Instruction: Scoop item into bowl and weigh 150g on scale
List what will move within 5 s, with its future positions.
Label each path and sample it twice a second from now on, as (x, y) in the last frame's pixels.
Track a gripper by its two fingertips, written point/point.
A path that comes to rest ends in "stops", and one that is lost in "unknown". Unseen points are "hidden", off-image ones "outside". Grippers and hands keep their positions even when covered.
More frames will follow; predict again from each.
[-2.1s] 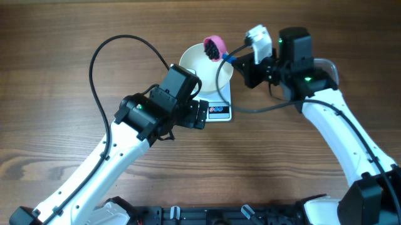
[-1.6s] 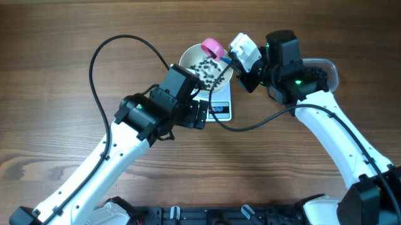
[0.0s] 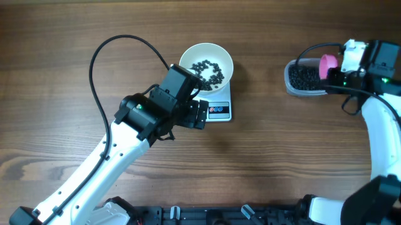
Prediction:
pink scoop with blue handle: (330, 71) (316, 72) (313, 74) (315, 77) (313, 75) (313, 75) (314, 73) (328, 69) (287, 56) (241, 49) (220, 49)
right gripper: (333, 76)/(330, 79) (316, 80)/(313, 83) (315, 82)/(311, 84) (318, 82)/(315, 84) (320, 79)/(318, 83) (321, 80)/(318, 83) (325, 79)/(322, 82) (342, 77)/(340, 80) (307, 65)/(305, 68) (262, 58)/(261, 61) (236, 57)/(234, 60)

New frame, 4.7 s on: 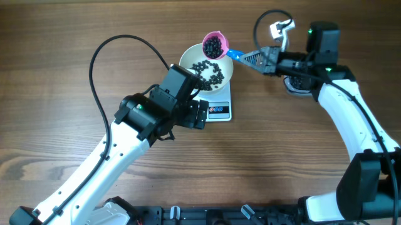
pink scoop with blue handle: (222, 48) (218, 49) (218, 46) (219, 40) (245, 40) (340, 59) (320, 75) (310, 77) (310, 76) (313, 69) (316, 62)
right gripper: (241, 56)/(240, 59) (232, 58)/(231, 61) (230, 56)/(228, 59) (233, 51)/(231, 55) (257, 52)/(254, 54) (341, 69)/(337, 70) (321, 83)/(317, 85) (313, 83)/(310, 85) (318, 81)/(315, 84) (325, 77)/(322, 81) (331, 74)/(329, 77)

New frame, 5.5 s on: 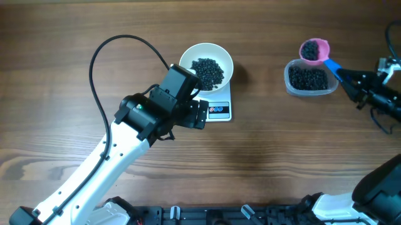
pink scoop with blue handle: (320, 56) (273, 52) (226, 47) (214, 49) (217, 55) (217, 55) (216, 54) (215, 53) (213, 51) (224, 37) (266, 32)
right gripper: (338, 70)/(336, 73) (295, 62)/(293, 66) (249, 55)/(248, 58) (227, 58)/(226, 61) (230, 63)/(228, 66) (230, 63)/(229, 66) (231, 63)/(229, 66) (231, 62)/(229, 65) (231, 60)/(229, 63) (242, 48)/(240, 51) (277, 45)/(274, 48)

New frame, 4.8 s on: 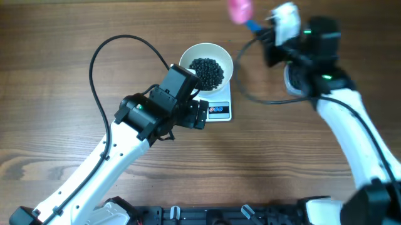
pink scoop with blue handle: (244, 15) (298, 58) (313, 76) (308, 76) (314, 75) (320, 73) (308, 64) (284, 56) (234, 59) (215, 59) (213, 56)
right gripper: (259, 29)/(257, 33) (304, 69)/(300, 72) (316, 85)/(313, 88) (313, 84)/(310, 87) (322, 83)/(319, 86) (331, 82)/(329, 85) (323, 74)/(321, 77) (302, 67)/(300, 70) (249, 67)/(247, 71) (230, 66)/(228, 70) (231, 64)/(229, 67)

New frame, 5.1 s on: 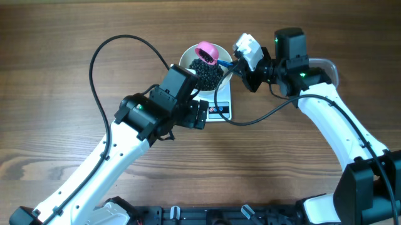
pink scoop with blue handle: (212, 56) (211, 58) (253, 27) (329, 70) (315, 76) (303, 78) (304, 75) (316, 74) (314, 56) (246, 54) (237, 54)
right gripper: (231, 64)/(229, 67) (229, 64)/(227, 67) (266, 41)/(263, 44) (335, 77)/(332, 80) (323, 82)/(320, 85) (310, 85)/(307, 88) (314, 82)/(311, 85) (326, 82)/(325, 85) (330, 70)/(328, 73) (269, 65)/(267, 68) (257, 64)/(255, 67)

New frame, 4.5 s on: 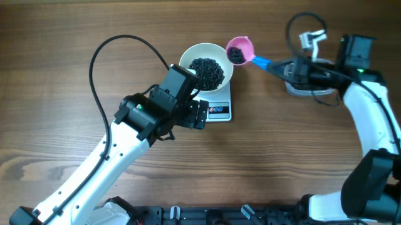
pink scoop with blue handle: (246, 54) (237, 54) (227, 54) (217, 54) (217, 53) (219, 52) (219, 51) (233, 43) (247, 34) (273, 35) (307, 42)
right gripper: (269, 65)/(267, 68) (257, 64)/(255, 67) (245, 64)/(244, 67) (234, 63)/(232, 66) (234, 63)/(232, 66) (237, 61)/(235, 64) (237, 61)/(235, 64) (249, 53)/(247, 56) (260, 45)/(258, 49) (285, 47)/(283, 50) (318, 55)/(316, 58)

